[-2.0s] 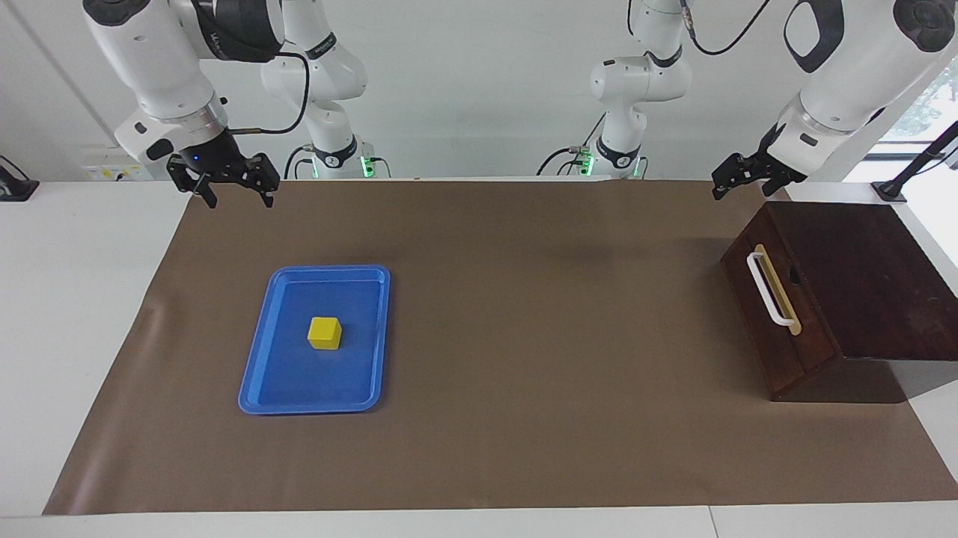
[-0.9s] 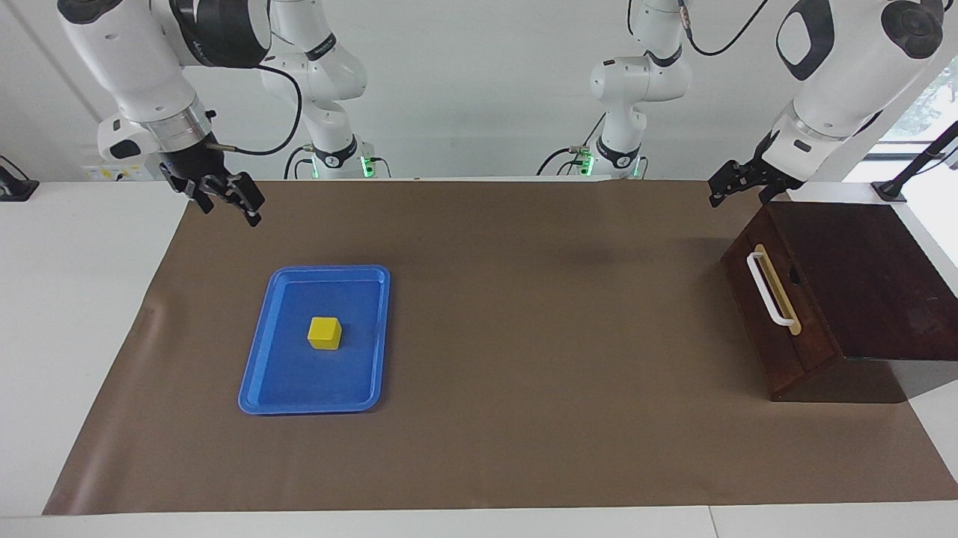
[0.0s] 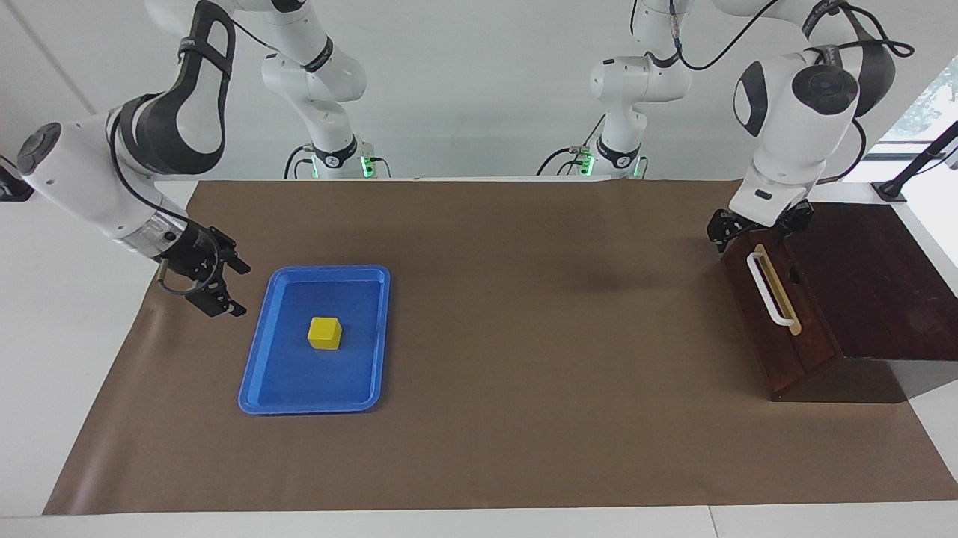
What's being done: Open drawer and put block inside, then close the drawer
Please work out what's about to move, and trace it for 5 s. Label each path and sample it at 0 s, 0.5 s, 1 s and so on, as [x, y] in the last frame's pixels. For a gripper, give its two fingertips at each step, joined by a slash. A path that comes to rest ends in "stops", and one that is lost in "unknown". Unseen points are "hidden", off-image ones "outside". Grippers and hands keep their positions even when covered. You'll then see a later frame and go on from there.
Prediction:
wooden drawer with white handle: [841, 299] [841, 299] [841, 299] [841, 299] [802, 299] [770, 299] [751, 299] stops
robot's left gripper: [721, 262]/[772, 257] [723, 291]/[774, 287] [728, 303]/[778, 300] [723, 312]/[772, 308] [686, 317]/[733, 310] [642, 314]/[687, 306] [630, 311]/[674, 302] [642, 299]/[686, 287] [649, 291]/[685, 267] [628, 287]/[651, 254] [605, 278]/[618, 241]
robot's right gripper: [255, 283]/[250, 322] [284, 296]/[279, 335] [300, 313]/[293, 352] [314, 321]/[305, 360] [321, 324]/[312, 363] [323, 324]/[314, 362] [327, 324]/[319, 363] stops

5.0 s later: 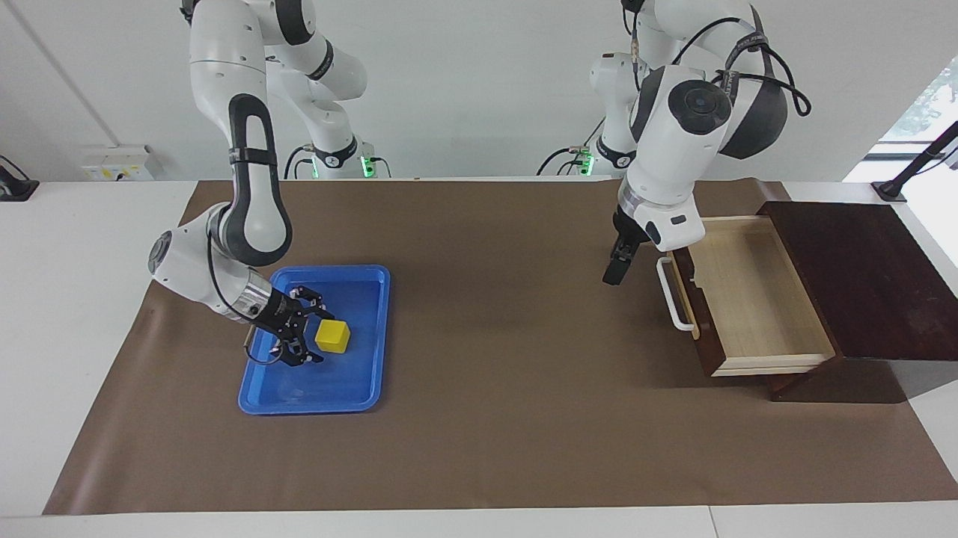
yellow block: [332, 336] [332, 336] [332, 338] [355, 333] [431, 316] [515, 299] [549, 300] stops
robot's left gripper: [604, 277]/[617, 240] [601, 275]/[605, 235] [595, 276]/[594, 237] [602, 280]/[595, 240] [606, 281]/[596, 242] [607, 284]/[595, 245] [595, 288]/[583, 249] [583, 313]/[566, 273] [566, 321]/[551, 281] [559, 320]/[547, 291] [558, 319]/[549, 296]
robot's right gripper: [331, 321]/[322, 359] [333, 323]/[325, 357] [334, 331]/[331, 352] [343, 328]/[342, 350] [431, 307]/[432, 332] [511, 291]/[515, 315] [544, 294]/[549, 317] [543, 295]/[548, 318] stops

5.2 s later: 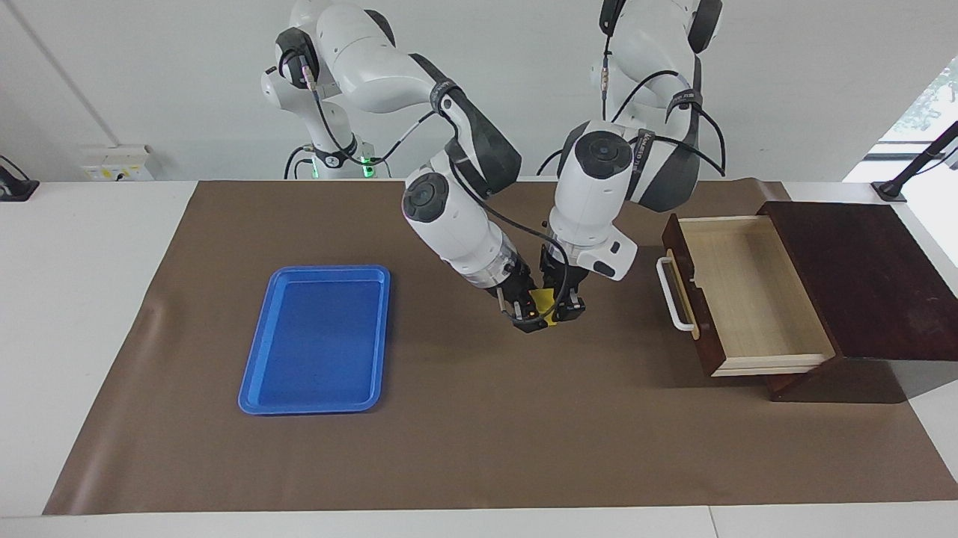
yellow block: [545, 306] [572, 303] [654, 289] [733, 276] [753, 278] [745, 282] [742, 283] [741, 284] [741, 284] [765, 285] hidden
wooden drawer with white handle: [751, 299] [751, 299] [751, 299] [751, 299] [751, 299] [751, 299] [751, 299] [751, 299] [751, 299] [775, 299] [813, 299]
robot's left gripper: [558, 319]/[549, 296] [568, 318]/[557, 295] [672, 302]/[658, 277] [760, 286]/[745, 261] [764, 292]/[753, 269] [764, 289]/[753, 268] [772, 293]/[754, 255] [696, 289]/[684, 251] [687, 301]/[677, 263] [711, 302]/[698, 265] [784, 296]/[766, 259]
robot's right gripper: [538, 299]/[543, 325] [510, 298]/[513, 341] [381, 286]/[403, 320] [249, 236]/[289, 259] [209, 188]/[258, 199] stops

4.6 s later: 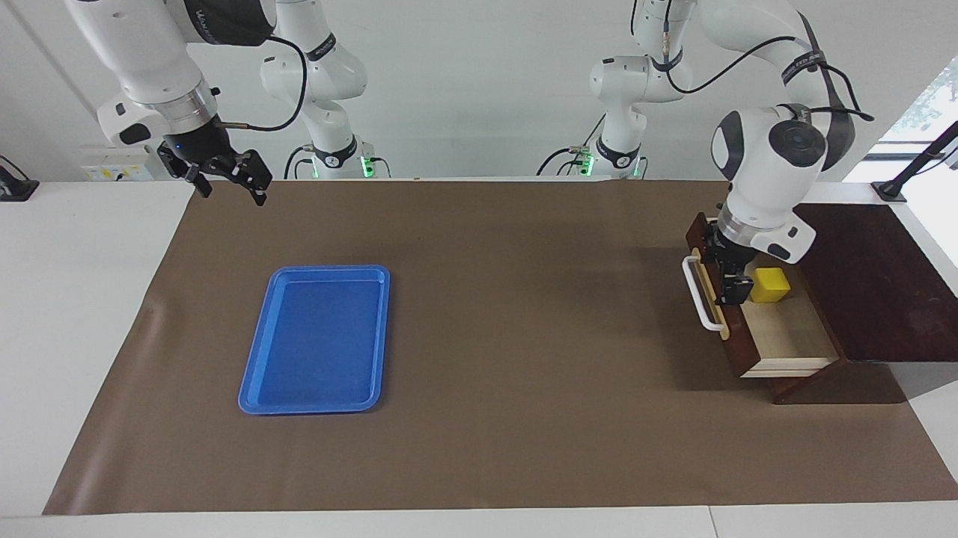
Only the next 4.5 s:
yellow block: [768, 285] hidden [805, 285] [805, 285] hidden hidden hidden hidden hidden hidden
wooden drawer with white handle: [778, 299] [816, 299] [819, 299] [820, 299] [828, 299] [837, 299] stops
robot's left gripper: [722, 302]/[708, 265] [790, 295]/[771, 257] [798, 291]/[782, 254] [787, 289]/[770, 251] [758, 298]/[746, 260] [795, 295]/[778, 258] [790, 288]/[779, 251] [745, 244]/[765, 215] [724, 223]/[763, 209] [721, 214]/[765, 206]

